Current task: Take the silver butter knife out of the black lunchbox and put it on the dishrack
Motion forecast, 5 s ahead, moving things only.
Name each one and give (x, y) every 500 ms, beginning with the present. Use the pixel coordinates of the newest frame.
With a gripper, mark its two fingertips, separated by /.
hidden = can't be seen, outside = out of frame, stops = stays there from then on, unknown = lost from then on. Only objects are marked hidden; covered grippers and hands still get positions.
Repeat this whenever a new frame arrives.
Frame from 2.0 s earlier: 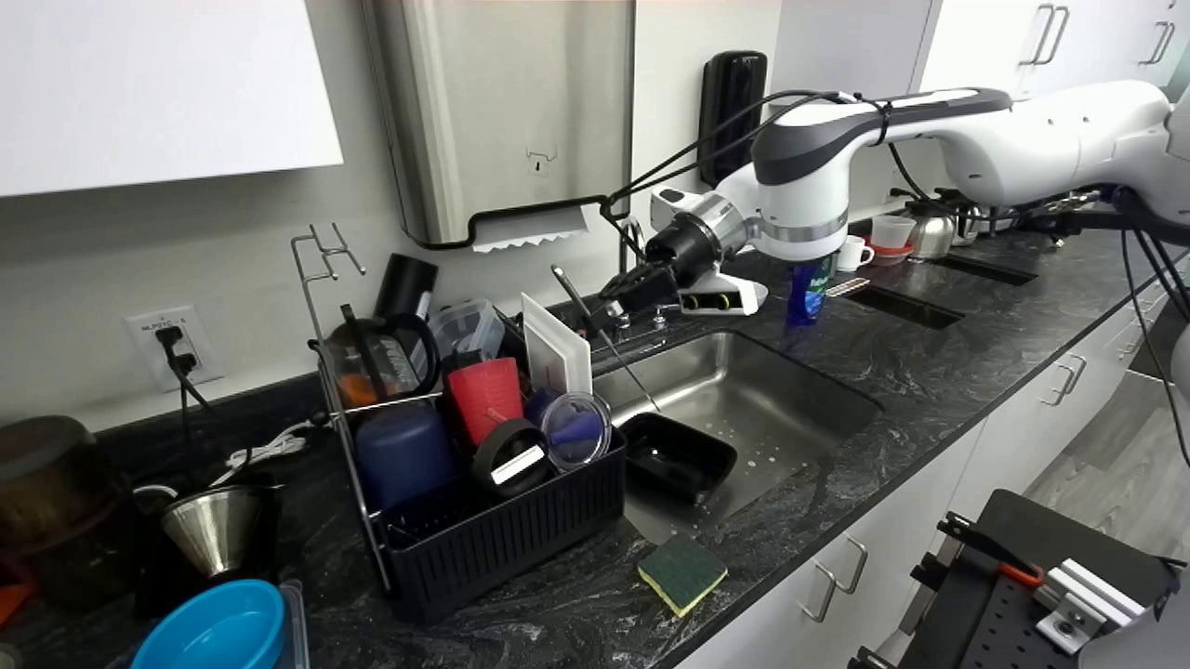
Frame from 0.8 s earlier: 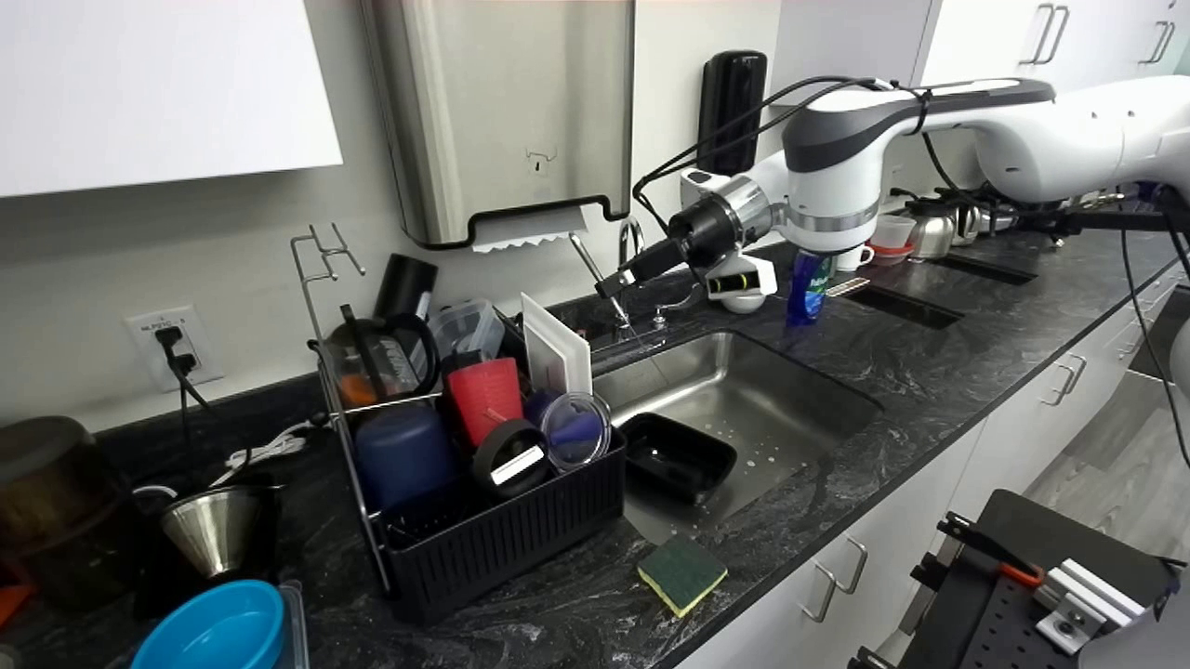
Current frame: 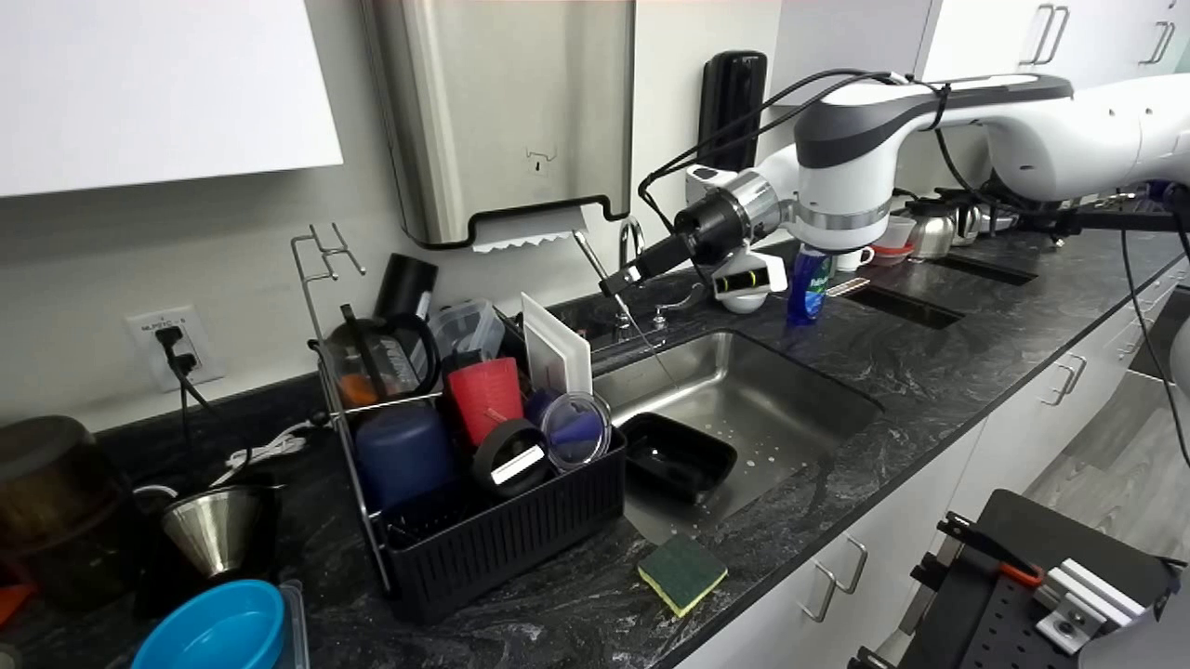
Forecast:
silver butter knife: (623, 303) (623, 303) (617, 285) (613, 261) (613, 251) (609, 266) (601, 290) (589, 307) (578, 312) (576, 326) (575, 334)
gripper: (604, 290)/(606, 289) (604, 290)/(606, 289) (603, 287)/(606, 287) (590, 235)/(594, 234) (592, 225)/(597, 224) (590, 239)/(597, 238) (582, 269)/(590, 270) (570, 285)/(576, 286) (561, 294)/(567, 295) (560, 308)/(566, 310) (560, 320)/(567, 322)

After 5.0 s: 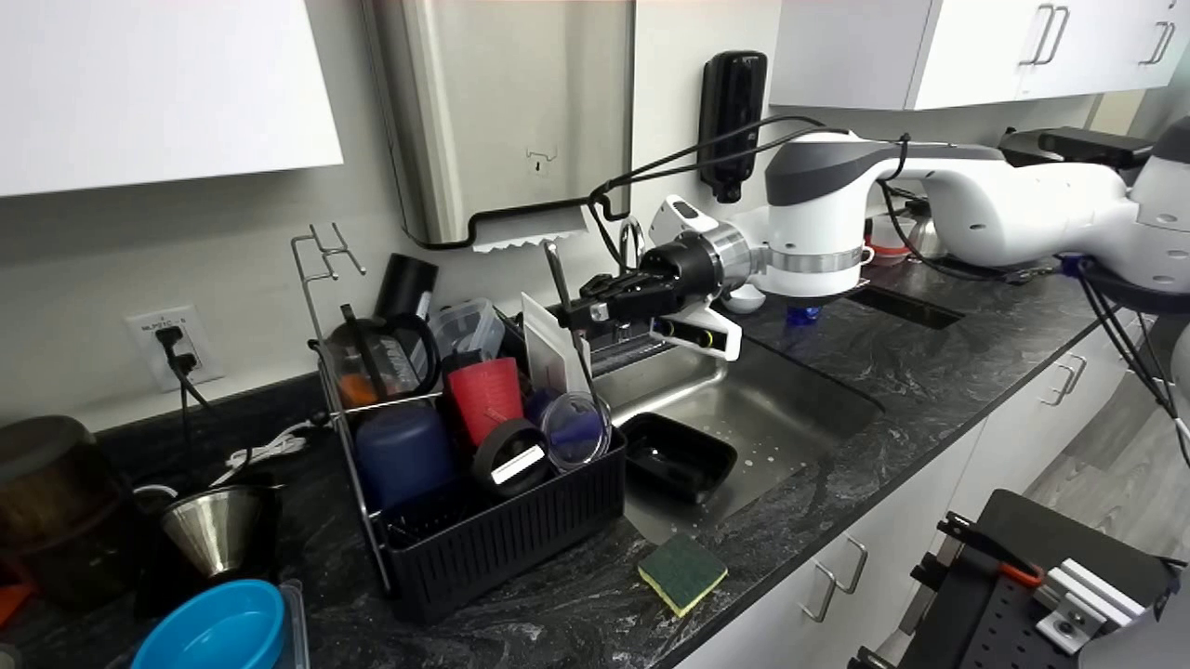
silver butter knife: (575, 334) (577, 346) (579, 353) (582, 359) (587, 364) (589, 372) (576, 395) (563, 417) (552, 435) (544, 442) (541, 444)
gripper: (560, 320)/(567, 322) (563, 331)/(569, 334) (566, 342)/(573, 345) (570, 345)/(576, 348) (576, 354)/(582, 357) (580, 359)/(587, 362) (583, 363)/(590, 367) (585, 366)/(593, 370) (582, 365)/(615, 381) (587, 351)/(629, 374) (587, 330)/(618, 352)

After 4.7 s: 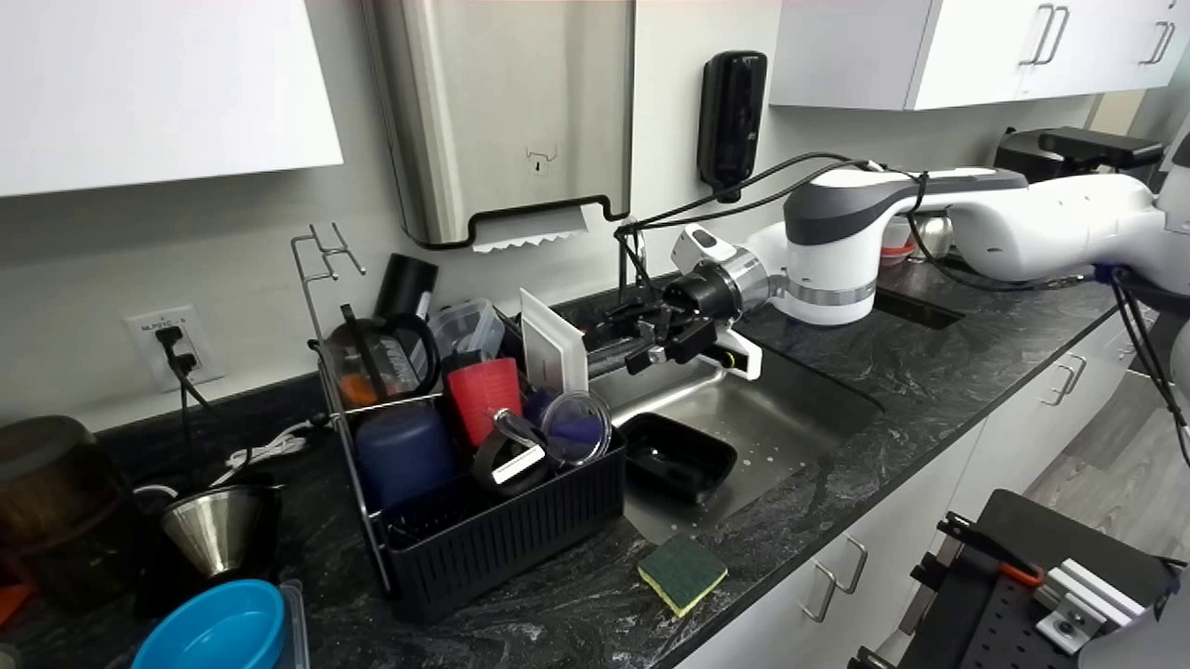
gripper: (587, 345)/(626, 368) (587, 326)/(615, 347) (590, 322)/(613, 343) (591, 315)/(613, 338) (599, 304)/(621, 332) (605, 301)/(628, 331) (607, 303)/(632, 335) (614, 312)/(641, 346) (619, 313)/(648, 348) (632, 308)/(657, 343) (641, 307)/(662, 341)

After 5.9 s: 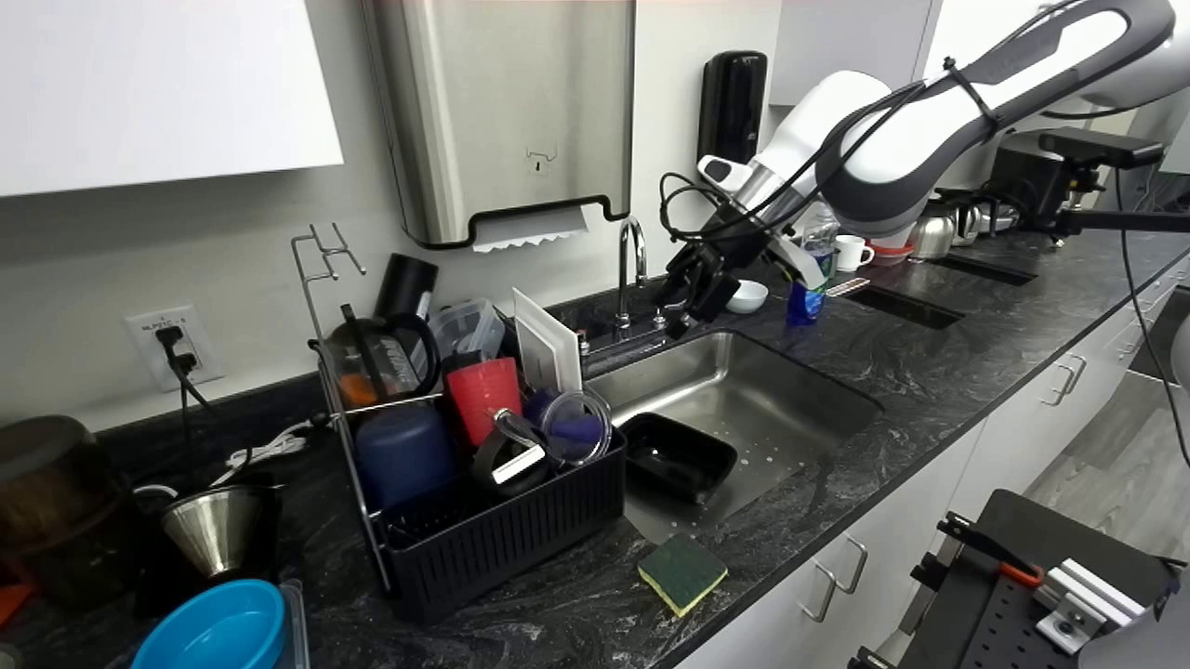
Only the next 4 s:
gripper: (655, 302)/(669, 332) (658, 302)/(671, 331) (659, 302)/(670, 330) (664, 283)/(659, 310) (676, 284)/(662, 315) (697, 290)/(677, 321) (706, 289)/(681, 319) (710, 287)/(687, 318) (716, 290)/(695, 322)

